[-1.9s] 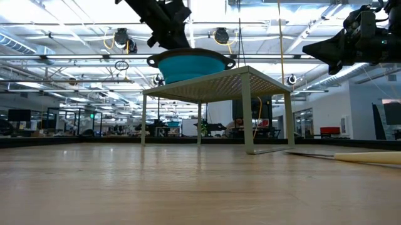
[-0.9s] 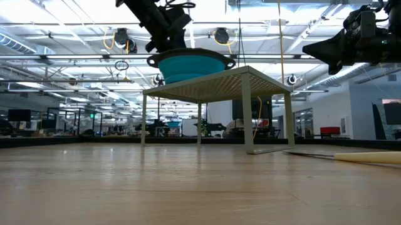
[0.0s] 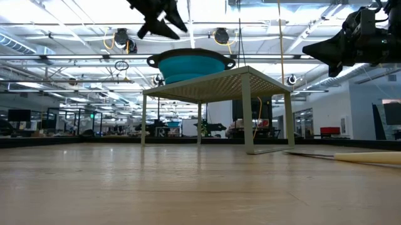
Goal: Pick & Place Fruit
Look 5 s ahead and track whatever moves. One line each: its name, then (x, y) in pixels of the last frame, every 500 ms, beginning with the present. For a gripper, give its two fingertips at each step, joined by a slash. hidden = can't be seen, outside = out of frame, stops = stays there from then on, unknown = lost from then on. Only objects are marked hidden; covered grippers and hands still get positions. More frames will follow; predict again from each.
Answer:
robot's left gripper: (180, 40)/(187, 33) (170, 6)/outside outside outside outside outside (123, 3)/outside (103, 16)/(96, 1) (93, 34)/(86, 21) (90, 44)/(82, 32) (90, 46)/(82, 34)
robot's right gripper: (302, 49)/(302, 49) (302, 51)/(302, 51) (302, 51)/(302, 51) (302, 51)/(302, 51) (303, 50)/(303, 50) (303, 50)/(303, 50) (303, 50)/(303, 50) (303, 50)/(303, 50) (304, 33)/(304, 33) (297, 19)/(297, 19) (299, 1)/(299, 1)

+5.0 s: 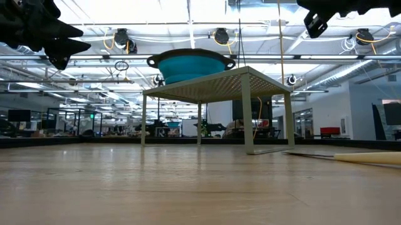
robot's right gripper: (299, 1)/(299, 1) (315, 0)/(315, 0) outside outside (334, 19)/(334, 19) (360, 58)/(360, 58) outside outside outside outside (380, 91)/(397, 98)

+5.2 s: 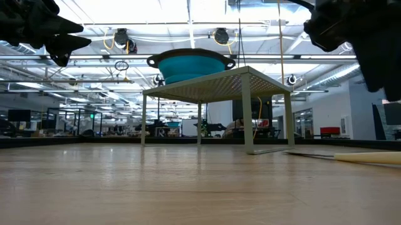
knife with cream handle: (356, 157) (356, 157) (356, 157) (356, 157) (356, 157) (362, 155) (369, 152) (369, 140) (367, 118) (367, 69) (355, 28)
robot's right gripper: (377, 91)/(394, 99) (378, 124)/(398, 132) (373, 130)/(394, 139) (368, 157)/(390, 165) (378, 162)/(392, 165) (385, 168)/(392, 170) (396, 164)/outside outside outside outside (368, 23)/(373, 31)

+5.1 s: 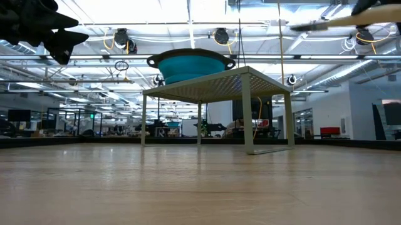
knife with cream handle: (352, 20) (351, 2) (346, 1) (293, 5) (268, 11) (247, 19) (247, 26) (247, 29) (248, 30) stops
robot's left gripper: (87, 37)/(77, 24) (87, 38)/(77, 23) (87, 38)/(78, 22) (87, 38)/(78, 23) (87, 38)/(78, 23) (88, 37)/(78, 22) (96, 34)/(92, 21) (97, 28)/(93, 12) (123, 20)/(120, 3) (153, 22)/(154, 8) (185, 12)/outside
robot's right gripper: (358, 18)/(361, 26) outside outside outside/(309, 4) outside/(274, 4) (246, 15)/(248, 21) (245, 23)/(247, 29) (245, 24)/(248, 30) (246, 27)/(250, 33) (248, 30)/(251, 36) (249, 30)/(252, 36)

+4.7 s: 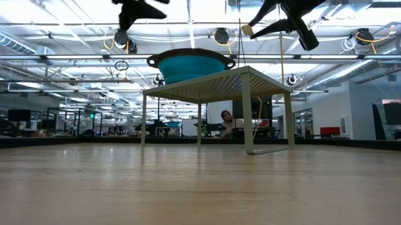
knife with cream handle: (249, 31) (250, 34) (251, 35) (251, 31) (245, 24) (237, 18) (234, 14) (234, 12) stops
robot's left gripper: (165, 17)/(167, 4) (191, 13)/(197, 2) (213, 9)/outside (223, 10)/(233, 2) (228, 12)/(239, 4) (229, 14)/(240, 7) (227, 17)/(237, 12) (227, 23)/(237, 16) (230, 26)/(239, 20) (232, 26)/(237, 22) (235, 27)/(236, 25)
robot's right gripper: (248, 30)/(251, 36) (249, 31)/(252, 36) (251, 31)/(255, 37) (251, 29)/(255, 35) (248, 21)/(251, 26) (236, 14)/(239, 19) (235, 9)/(238, 15) (234, 5)/(237, 11) (233, 2)/(236, 9) stops

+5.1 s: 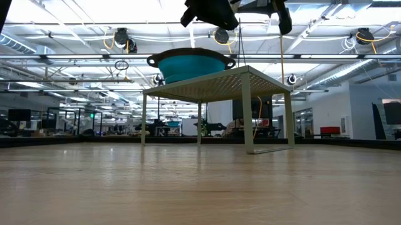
knife with cream handle: (233, 9) (228, 13) (222, 9) (226, 7) (226, 6) (221, 1) (236, 23) (240, 49) (238, 56) (234, 59) (231, 63)
robot's left gripper: (234, 27)/(236, 26) (229, 33)/(230, 32) (214, 30)/(216, 29) (219, 23)/(220, 21) (218, 17)/(220, 14) (220, 8)/(221, 5) (235, 20)/(237, 17) (239, 53)/(241, 50) (234, 51)/(236, 48) (228, 55)/(230, 51) (227, 59)/(229, 56)
robot's right gripper: (233, 2)/(236, 9) (233, 6)/(238, 18) (240, 8)/(246, 20) (266, 19)/(268, 23) (284, 23)/(284, 23) (298, 22)/(298, 22) (322, 22)/(322, 22) (332, 15)/(332, 15) stops

